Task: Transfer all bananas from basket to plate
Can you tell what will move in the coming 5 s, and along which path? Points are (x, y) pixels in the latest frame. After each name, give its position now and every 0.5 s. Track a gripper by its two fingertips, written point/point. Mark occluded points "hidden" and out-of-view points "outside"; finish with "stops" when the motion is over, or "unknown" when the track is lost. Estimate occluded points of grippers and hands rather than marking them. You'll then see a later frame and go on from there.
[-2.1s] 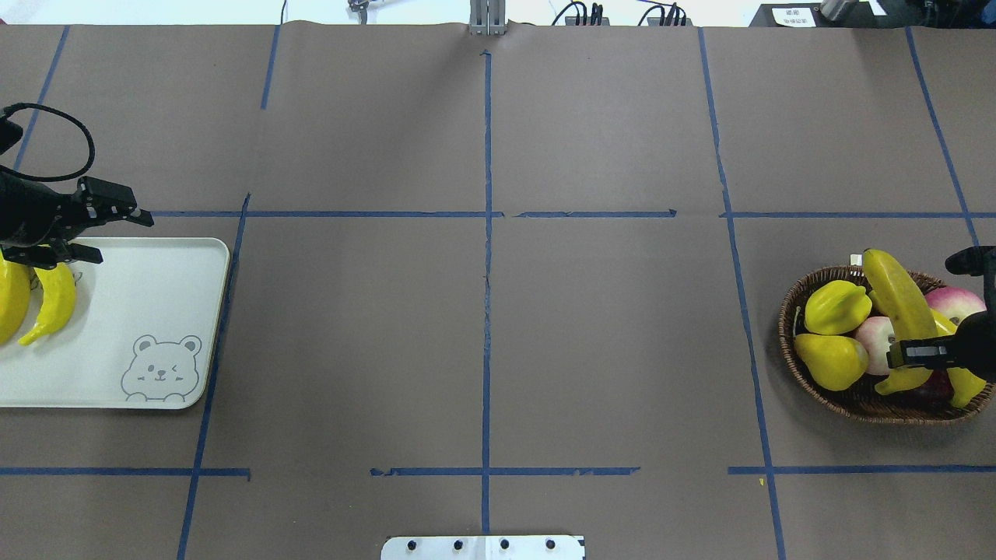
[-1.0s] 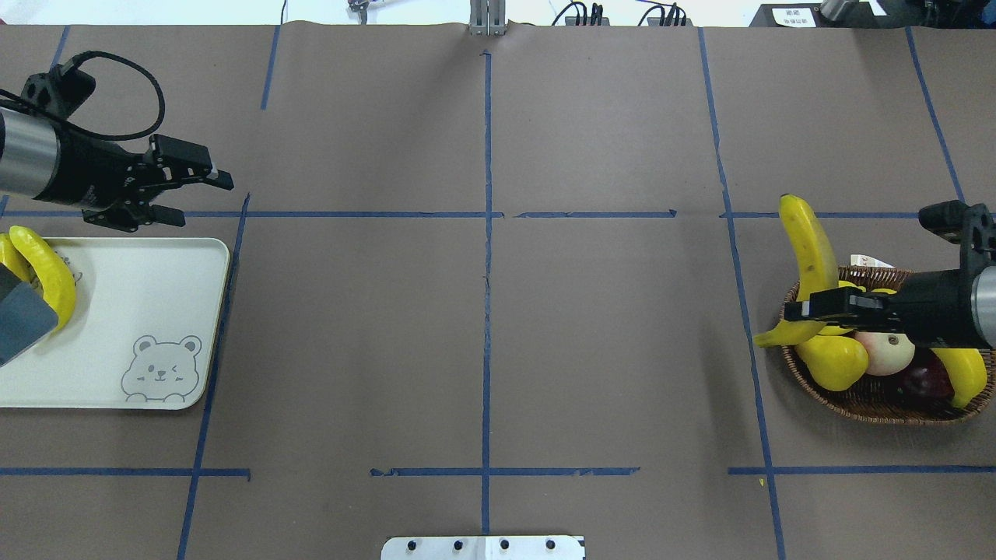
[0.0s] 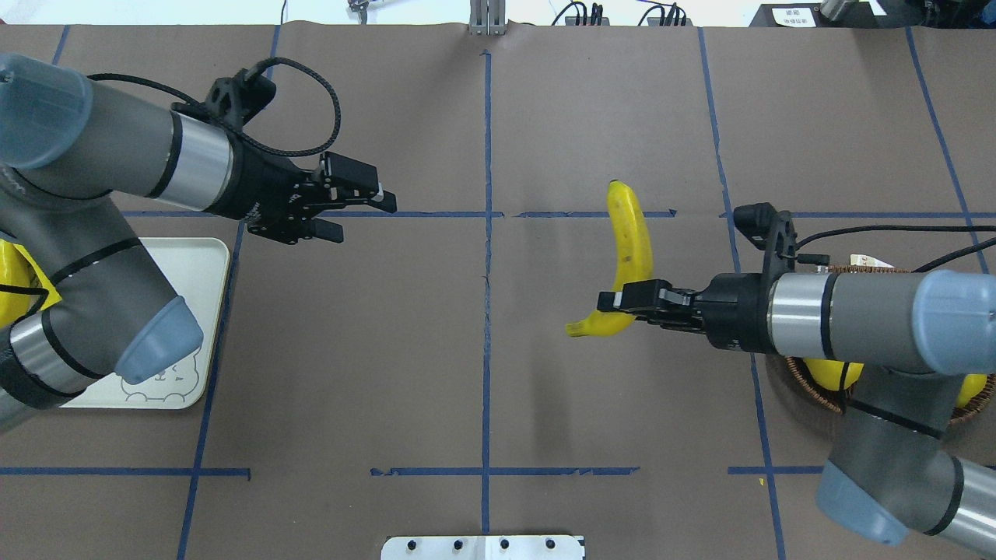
yellow banana: (627, 261) (516, 277) (485, 285) (481, 286) (480, 286) (474, 286) (460, 286) (380, 289) (288, 289) (200, 278) (151, 278)
robot's left gripper: (367, 239)/(417, 212) (436, 253)/(489, 226) (455, 259)/(509, 233) (469, 258)/(510, 239) (481, 254)/(500, 245) (474, 254)/(493, 245) (445, 252)/(465, 243) (373, 254)/(393, 244) (285, 257)/(307, 246) (156, 237)/(177, 224) (84, 235)/(103, 221)
robot's right gripper: (574, 306)/(591, 313) (484, 318)/(502, 325) (453, 321)/(473, 327) (449, 322)/(469, 329) (449, 323)/(470, 329) (443, 318)/(489, 332) (458, 309)/(513, 327) (506, 287)/(565, 306) (564, 303)/(631, 315) (618, 313)/(687, 318) (624, 314)/(693, 319)

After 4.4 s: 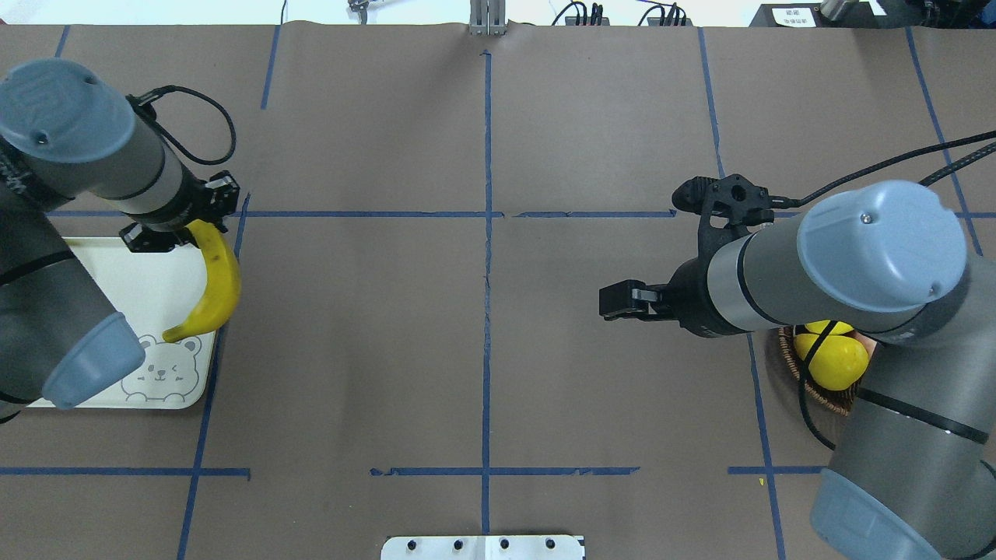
yellow banana: (215, 278) (165, 278) (116, 278) (87, 277) (79, 273) stops
robot's left gripper: (194, 241)/(215, 228) (96, 236)/(116, 222) (75, 240)/(92, 225) (62, 241)/(78, 227) (44, 237)/(68, 215) (37, 227)/(79, 185) (112, 241)/(159, 201) (210, 293)/(265, 262) (230, 302)/(286, 273) stops
robot's right gripper: (609, 312)/(678, 318) (624, 314)/(693, 319) (624, 314)/(693, 319) (623, 315)/(692, 319) (622, 314)/(691, 319) (646, 307)/(714, 310) (747, 310)/(815, 302) (877, 328)/(942, 304) (929, 355)/(982, 327) (945, 367)/(992, 339) (951, 368)/(982, 349)

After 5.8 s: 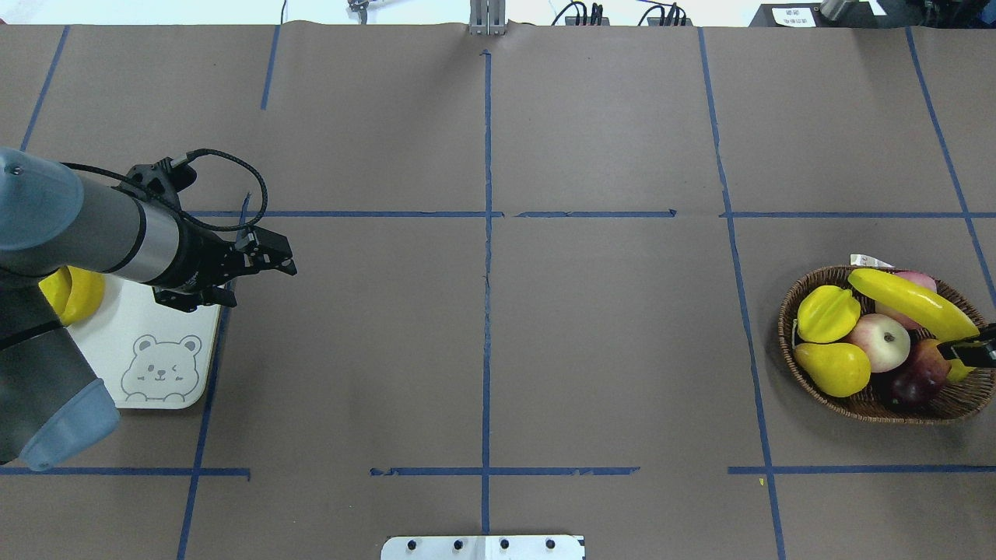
yellow banana: (924, 311) (928, 267) (868, 223) (758, 197) (643, 204) (561, 224) (514, 262) (507, 270) (503, 271) (499, 272) (484, 276)
robot's left gripper: (237, 299)/(292, 270) (255, 284)/(310, 255) (315, 253)/(370, 224) (369, 243)/(425, 207) (406, 243)/(461, 204) (446, 240)/(500, 197) (464, 237)/(518, 194) (479, 235)/(521, 201) (493, 228)/(513, 211) (489, 230)/(509, 213) (468, 237)/(488, 221)
robot's right gripper: (944, 351)/(964, 339) (943, 312)/(963, 304) (880, 258)/(899, 257) (736, 231)/(755, 237) (592, 249)/(612, 257) (524, 277)/(546, 284) (495, 300)/(517, 307) (488, 304)/(510, 310) (487, 304)/(509, 310) (480, 302)/(524, 314) (496, 305)/(550, 320)

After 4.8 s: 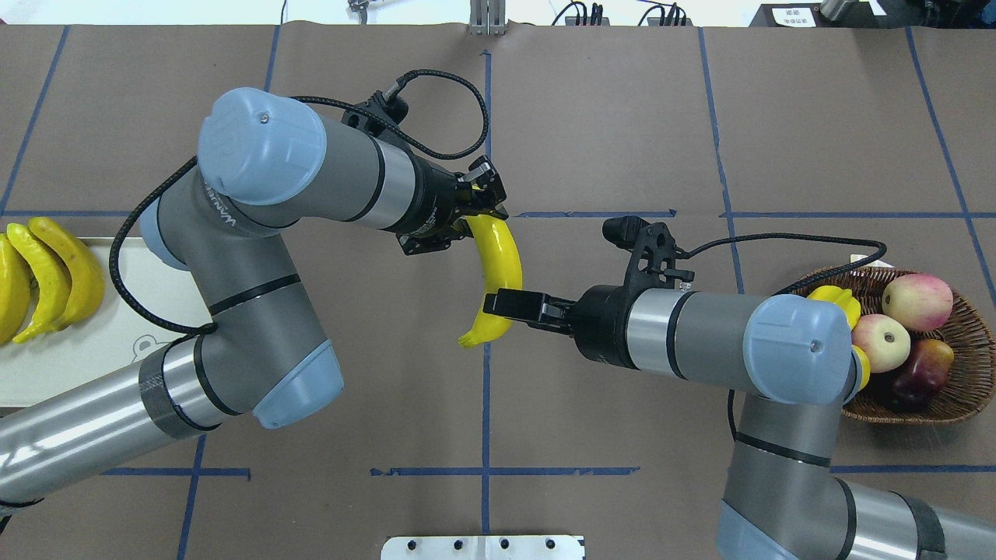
yellow banana: (496, 272) (469, 281) (418, 282) (358, 285) (279, 301) (210, 308) (122, 300) (92, 286) (113, 276) (126, 275) (135, 270)
robot's left gripper: (481, 232)/(501, 215) (454, 241)/(474, 226) (417, 238)/(437, 225) (336, 241)/(361, 231) (260, 256)/(289, 247) (192, 255)/(222, 246) (102, 240)/(133, 230) (66, 242)/(92, 227) (88, 242)/(108, 226) (98, 247)/(114, 231) (85, 247)/(123, 209)
robot's right gripper: (487, 303)/(539, 318) (508, 312)/(564, 326) (531, 312)/(592, 328) (589, 294)/(652, 307) (689, 293)/(753, 296) (798, 295)/(859, 284) (937, 290)/(991, 267) outside outside stops

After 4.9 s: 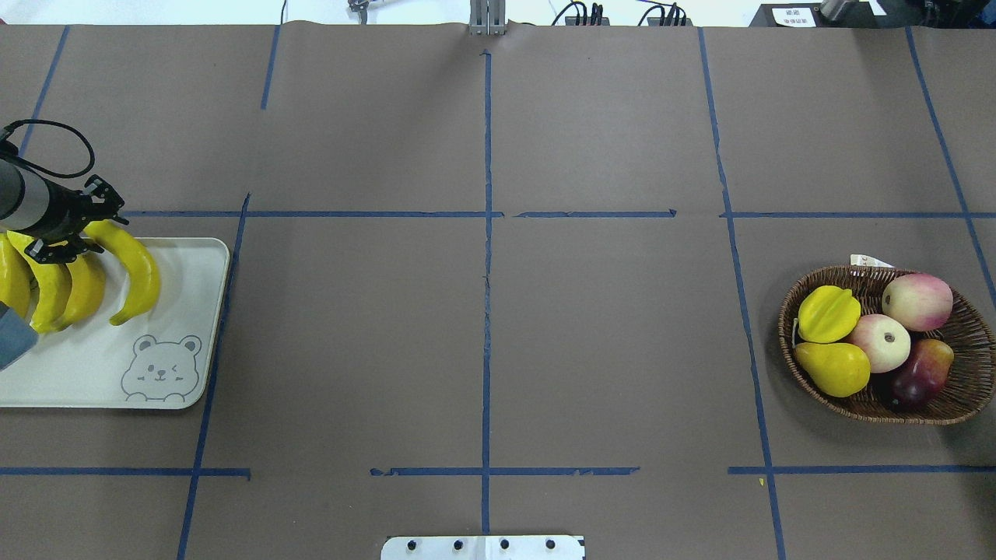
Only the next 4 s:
robot's left gripper: (94, 247)/(124, 216) (11, 222)/(62, 186) outside outside outside outside outside outside outside

